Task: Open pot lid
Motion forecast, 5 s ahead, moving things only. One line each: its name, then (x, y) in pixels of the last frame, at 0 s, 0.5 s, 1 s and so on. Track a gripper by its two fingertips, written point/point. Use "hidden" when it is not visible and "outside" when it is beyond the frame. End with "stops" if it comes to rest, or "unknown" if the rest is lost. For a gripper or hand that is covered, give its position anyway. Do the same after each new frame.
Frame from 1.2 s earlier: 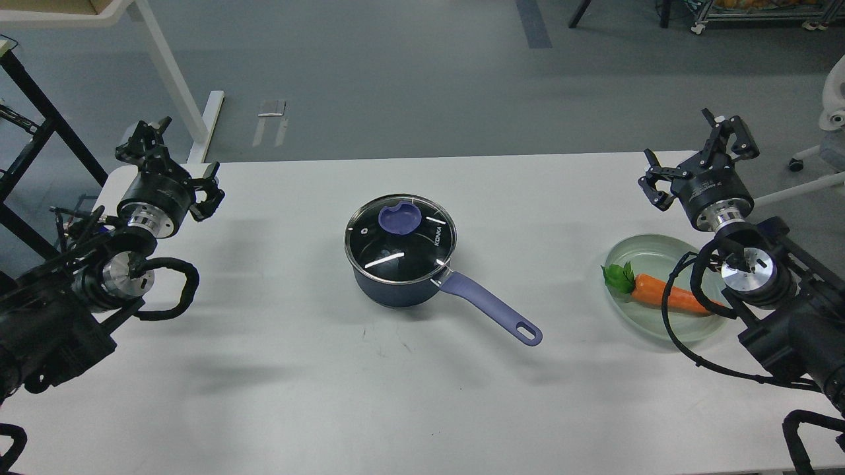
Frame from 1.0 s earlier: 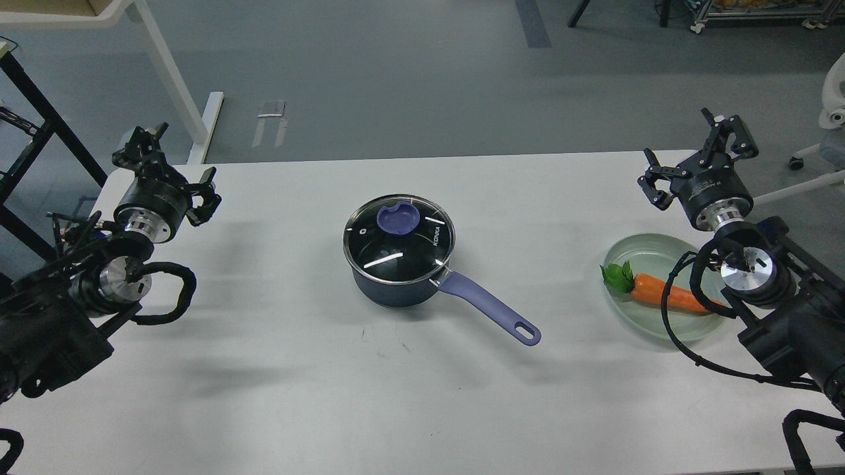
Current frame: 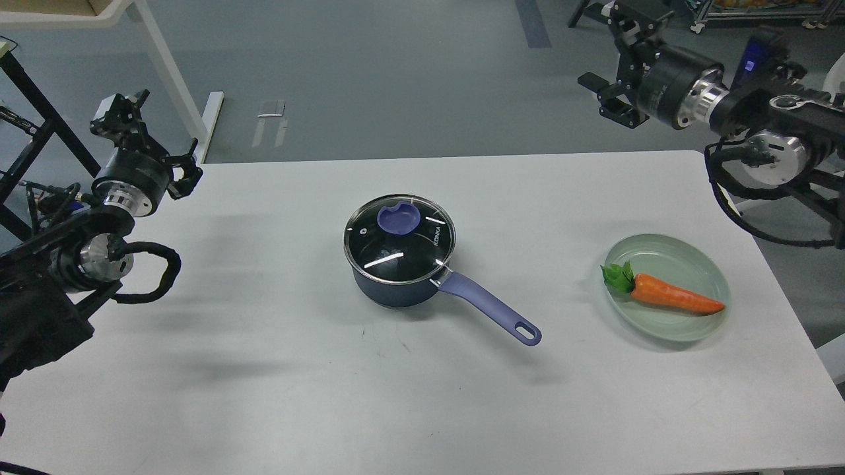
glass lid with purple knob: (399, 239) (399, 239) (403, 236) (407, 231) (402, 233) (396, 236) (394, 238) (396, 239) (398, 238) (400, 237) (382, 214)
robot's left gripper: (141, 90)/(187, 134) (140, 86)/(186, 131) (123, 81)/(171, 127) (119, 78)/(168, 124) (123, 76)/(171, 122) (213, 29)/(236, 84) (391, 157)/(357, 150) (417, 224)/(383, 193) (412, 242)/(380, 209) (414, 233)/(393, 210) (412, 220)/(395, 204)
robot's right gripper: (561, 18)/(564, 78) (451, 217)/(495, 217) (440, 322)/(480, 296) (451, 324)/(485, 299) (456, 311)/(476, 297) stops

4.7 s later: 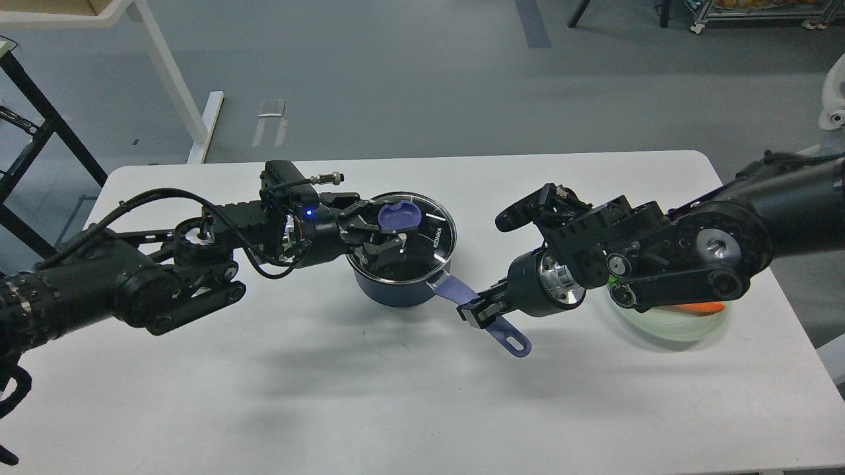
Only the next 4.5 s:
glass lid with purple knob: (401, 237) (362, 190) (224, 235) (184, 264) (186, 271) stops
robot's left gripper: (413, 229)/(397, 212) (361, 170)/(342, 159) (232, 217)/(211, 208) (187, 251)/(163, 243) (192, 256)/(156, 244) (183, 231)/(137, 225) (159, 144)/(121, 160) (146, 69)/(155, 119) (147, 55)/(183, 106) (162, 70)/(210, 114)
robot's right gripper: (462, 309)/(471, 302) (463, 307)/(473, 301) (462, 309)/(472, 302) (469, 309)/(479, 303) (469, 311)/(479, 304) (466, 313)/(489, 298) (460, 255)/(505, 245) (565, 108)/(580, 156) (655, 59)/(628, 116) (686, 46)/(632, 91)

